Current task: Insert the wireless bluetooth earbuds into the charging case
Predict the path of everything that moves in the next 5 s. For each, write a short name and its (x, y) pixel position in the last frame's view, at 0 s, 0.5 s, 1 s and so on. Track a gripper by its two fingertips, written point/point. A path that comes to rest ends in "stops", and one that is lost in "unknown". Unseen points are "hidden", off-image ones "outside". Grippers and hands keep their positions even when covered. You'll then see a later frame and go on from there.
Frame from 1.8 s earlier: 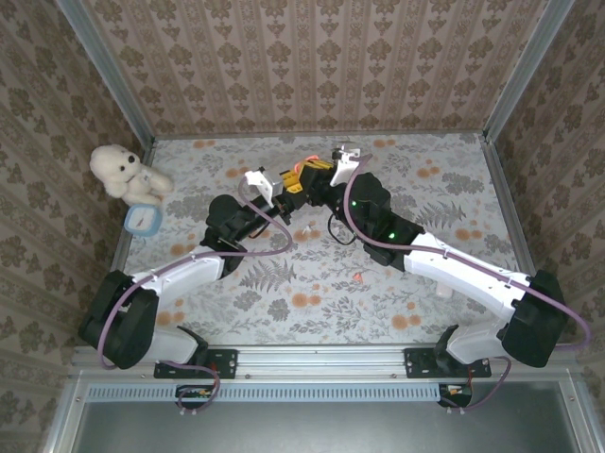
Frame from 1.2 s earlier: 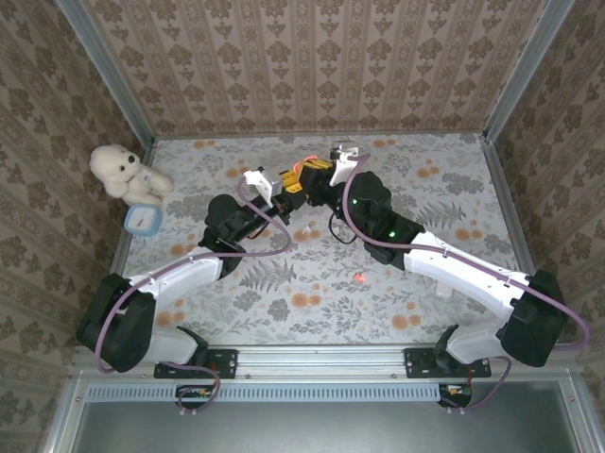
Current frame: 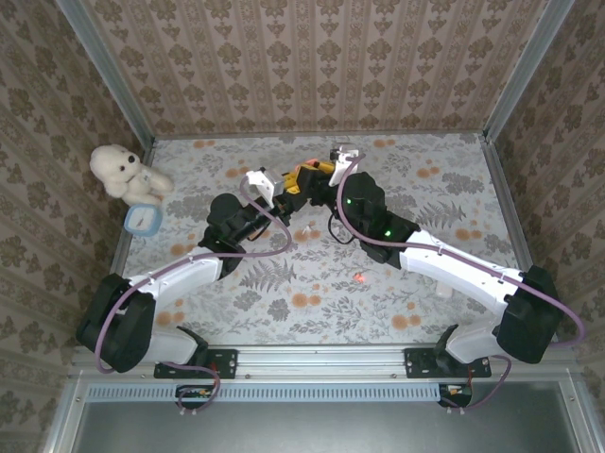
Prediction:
robot's right gripper: (303, 166)/(317, 165) (303, 163)/(321, 164) (302, 162)/(325, 165) (358, 213)/(381, 223) (355, 263)/(377, 268) (337, 273)/(357, 266) (345, 279)/(361, 272) stops

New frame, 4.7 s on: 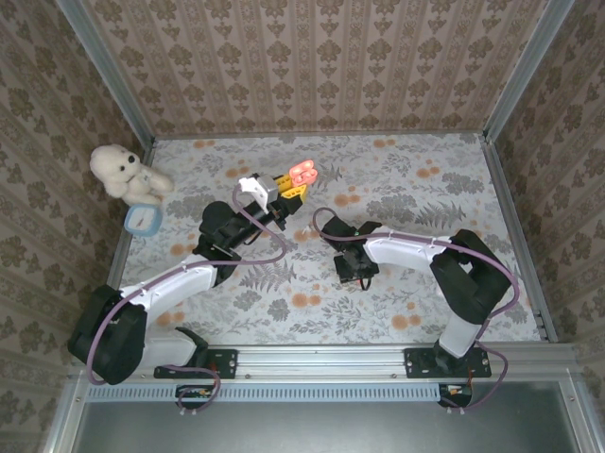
pink charging case: (302, 173) (302, 173) (302, 173) (302, 173) (302, 173) (302, 173) (302, 173) (302, 173) (309, 169) (314, 171) (318, 172)
pink earbud: (299, 179) (299, 179) (299, 179) (299, 179) (299, 179) (299, 179) (299, 179) (299, 179) (304, 175) (309, 177) (313, 178)
robot's left gripper: (300, 180)/(304, 185) (300, 180)/(304, 185) (300, 180)/(304, 185) (300, 180)/(304, 185) (300, 180)/(304, 185) (300, 180)/(304, 185) (300, 180)/(304, 185) (300, 180)/(304, 185) (306, 176)/(310, 181) (313, 178)/(317, 183) (314, 178)/(318, 184)
robot's right gripper: (348, 276)/(360, 273) (349, 277)/(361, 274) (350, 278)/(361, 276) (349, 278)/(360, 276) (349, 279)/(361, 276) (350, 278)/(359, 276) (351, 272)/(359, 270) (349, 229)/(357, 229) (343, 159)/(351, 158) (323, 156)/(330, 153) (323, 165)/(330, 162)

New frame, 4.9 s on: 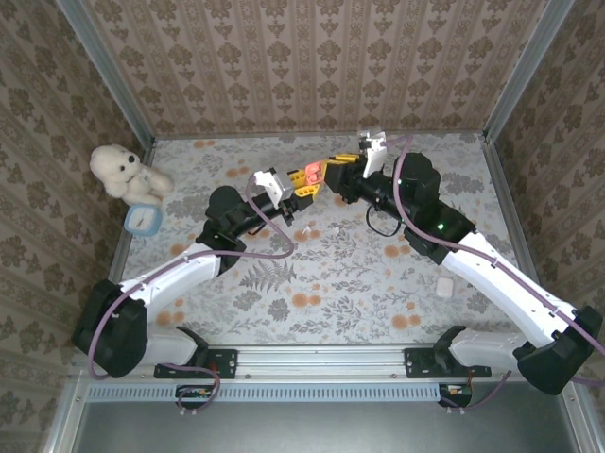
pink earbud: hidden hidden hidden hidden hidden hidden hidden (386, 239) (462, 206) hidden (457, 203)
robot's right gripper: (323, 163)/(330, 160) (324, 166)/(331, 163) (325, 166)/(333, 163) (325, 167)/(332, 164) (324, 170)/(331, 166) (320, 177)/(328, 172) (318, 179)/(329, 172) (316, 177)/(330, 169) (368, 181)/(393, 181) (436, 176)/(453, 193) (452, 179)/(464, 192)

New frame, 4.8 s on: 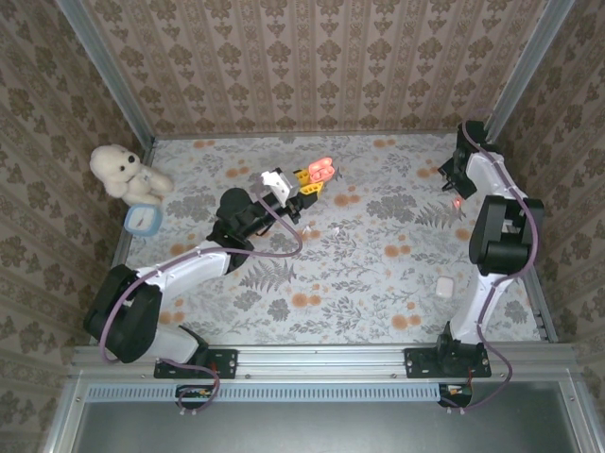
pink charging case: (321, 170) (322, 163) (322, 156) (320, 149) (316, 140) (313, 131) (307, 128) (306, 128) (308, 129) (313, 132) (316, 133)
pink earbud: (317, 176) (318, 169) (319, 161) (316, 155) (313, 146) (310, 138) (304, 135) (303, 135) (305, 136) (310, 138) (312, 140)
robot's left gripper: (317, 177)/(321, 182) (317, 170)/(321, 175) (319, 163)/(323, 168) (316, 156)/(320, 161) (313, 147)/(317, 152) (311, 139)/(315, 143) (306, 137)/(310, 141) (304, 137)/(308, 141) (305, 137)/(309, 141) (313, 141)/(317, 145) (314, 141)/(317, 145)
robot's right gripper: (449, 176)/(462, 191) (458, 186)/(470, 198) (452, 208)/(460, 223) (460, 196)/(465, 212) (462, 192)/(467, 207) (461, 193)/(465, 207) (456, 199)/(461, 211) (458, 201)/(461, 211) (456, 206)/(457, 209) (425, 190)/(432, 201) (467, 164)/(486, 185)

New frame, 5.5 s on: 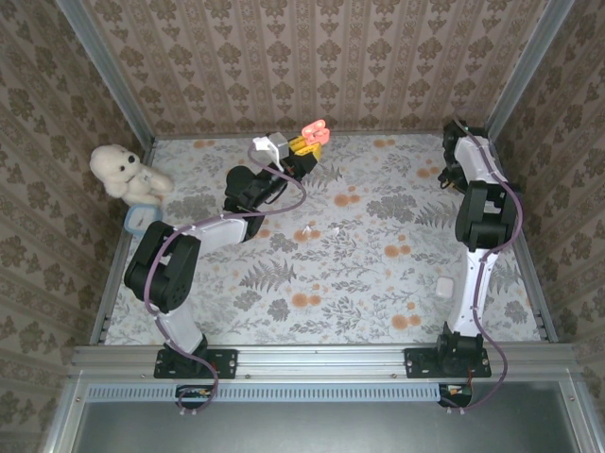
pink charging case: (316, 133) (320, 133) (324, 136) (328, 138) (329, 139) (329, 140) (329, 140) (326, 145) (308, 158) (306, 180) (324, 188)
pink earbud: (312, 140) (316, 140) (320, 143) (324, 145) (325, 146) (325, 146) (325, 146) (322, 151) (304, 164) (302, 187) (319, 195)
robot's left gripper: (314, 141)/(318, 145) (318, 142)/(321, 146) (322, 145)/(326, 149) (326, 146)/(330, 150) (327, 148)/(330, 151) (327, 148)/(330, 152) (327, 148)/(330, 152) (324, 153)/(328, 156) (307, 166)/(310, 169) (303, 187)/(306, 192) (319, 197)/(322, 203)
robot's right gripper: (456, 188)/(481, 203) (469, 165)/(494, 180) (489, 162)/(514, 178) (468, 188)/(487, 207) (465, 199)/(477, 215) (466, 202)/(473, 213) (468, 205)/(471, 209) (459, 204)/(461, 208) (407, 189)/(410, 192) (361, 170)/(365, 172) (357, 165)/(361, 167)

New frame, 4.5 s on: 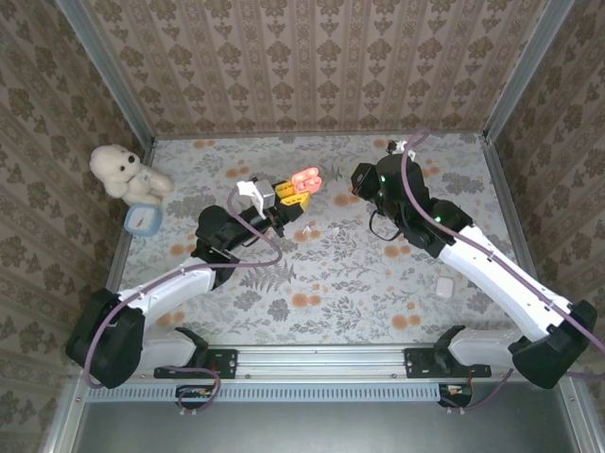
pink charging case: (306, 180) (324, 188) (337, 184) (342, 178) (346, 181) (346, 181) (345, 180) stops
pink earbud: (302, 187) (319, 195) (333, 191) (337, 185) (341, 188) (341, 187) (340, 187) (339, 185) (339, 185) hidden (336, 188)
robot's left gripper: (303, 187)/(306, 193) (319, 197)/(322, 203) (333, 191)/(337, 197) (338, 185)/(342, 191) (342, 188)/(345, 194) (343, 189)/(347, 196) (341, 188)/(345, 194) (339, 186)/(343, 192) stops
robot's right gripper: (360, 170)/(364, 172) (357, 165)/(361, 167) (360, 173)/(363, 175) (364, 175)/(367, 177) (362, 174)/(365, 176) (364, 173)/(366, 174) (364, 173)/(366, 174) (357, 174)/(360, 176) (352, 176)/(362, 181) (344, 174)/(369, 185) (370, 160)/(393, 173)

